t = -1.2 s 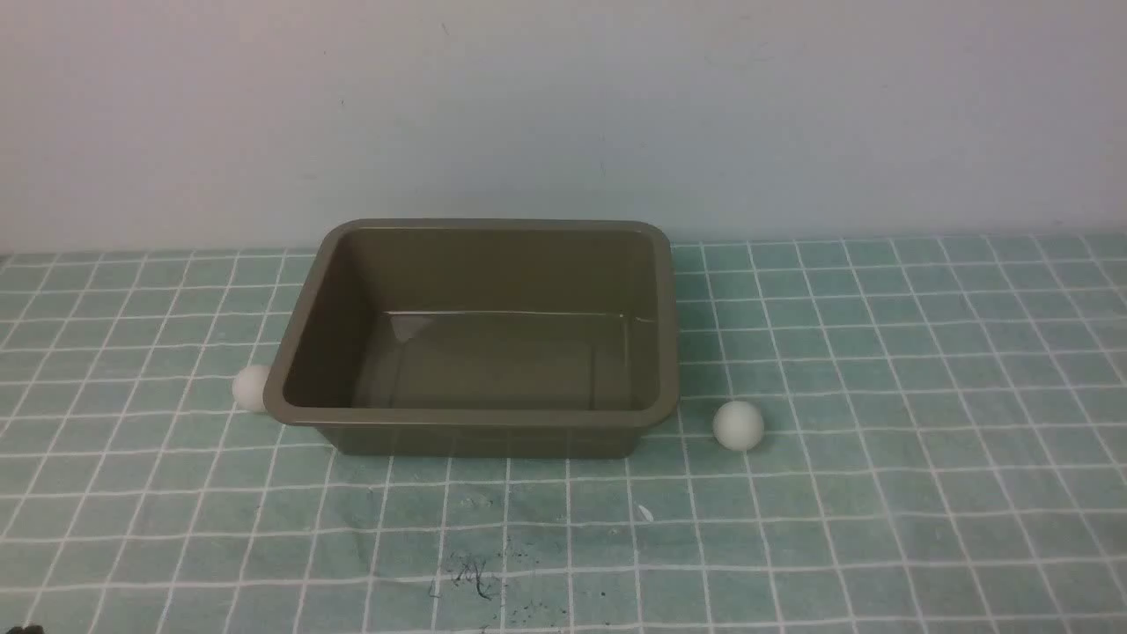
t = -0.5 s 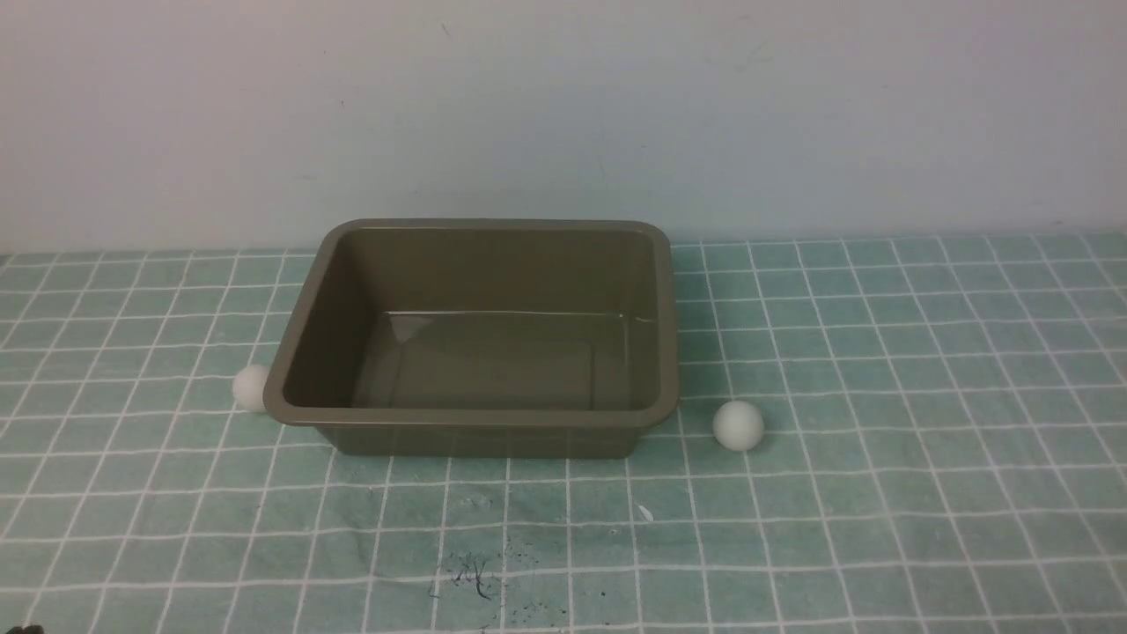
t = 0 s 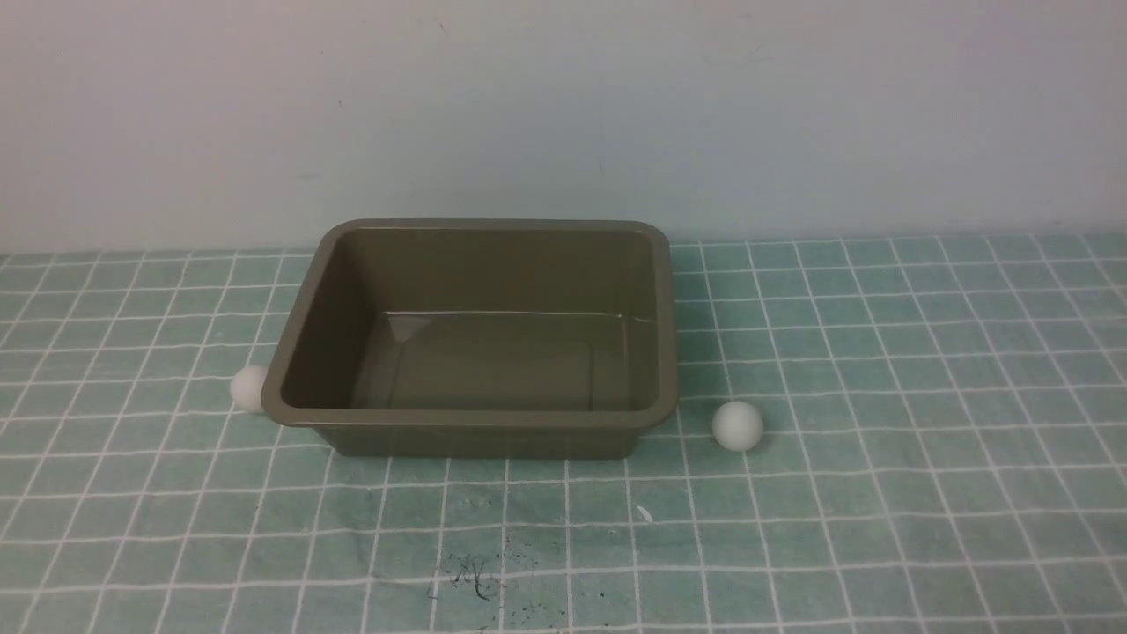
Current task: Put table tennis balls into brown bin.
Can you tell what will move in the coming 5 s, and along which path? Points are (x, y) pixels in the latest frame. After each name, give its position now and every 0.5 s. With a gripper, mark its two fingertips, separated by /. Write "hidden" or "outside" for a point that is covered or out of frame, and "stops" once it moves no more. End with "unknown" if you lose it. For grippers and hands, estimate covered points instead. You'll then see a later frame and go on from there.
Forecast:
white table tennis ball: (254, 389) (254, 389) (255, 389) (254, 389) (245, 388) (305, 308) (398, 326) (462, 392) (491, 384) (505, 383) (507, 384)
white table tennis ball: (738, 424) (738, 424) (738, 424) (738, 424) (738, 424) (738, 424) (738, 424) (730, 375) (659, 322) (554, 347) (514, 338)
robot's left gripper: outside (12, 425)/(12, 425) (167, 372)/(167, 372) (238, 333)/(262, 332) (239, 384)/(287, 381) (208, 273)/(255, 273) (394, 306)/(445, 314) (193, 117)/(194, 117) outside (62, 468)/(62, 468) (110, 375)/(110, 375)
robot's right gripper: outside outside outside outside outside (1080, 369)/(1081, 369) (782, 396)/(823, 388) (724, 432)/(764, 425) (587, 229)/(632, 223) (740, 5)/(747, 4) outside

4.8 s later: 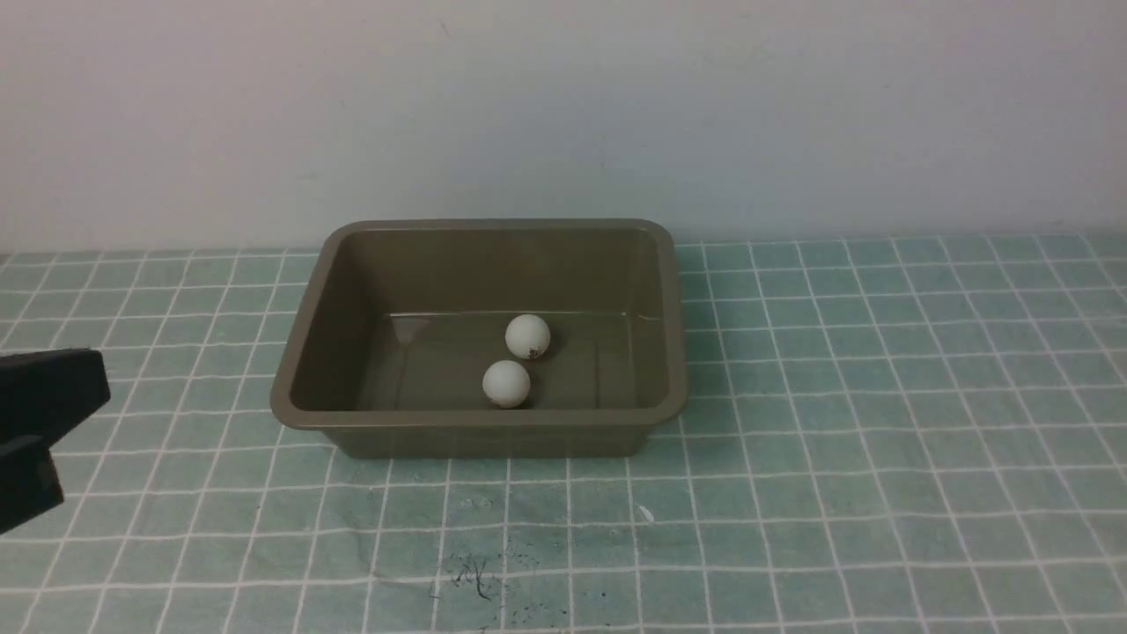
white table tennis ball: (528, 336) (494, 339) (481, 351) stops
robot's left gripper: (83, 383)/(83, 383) (110, 355)/(110, 355) outside outside outside outside stops

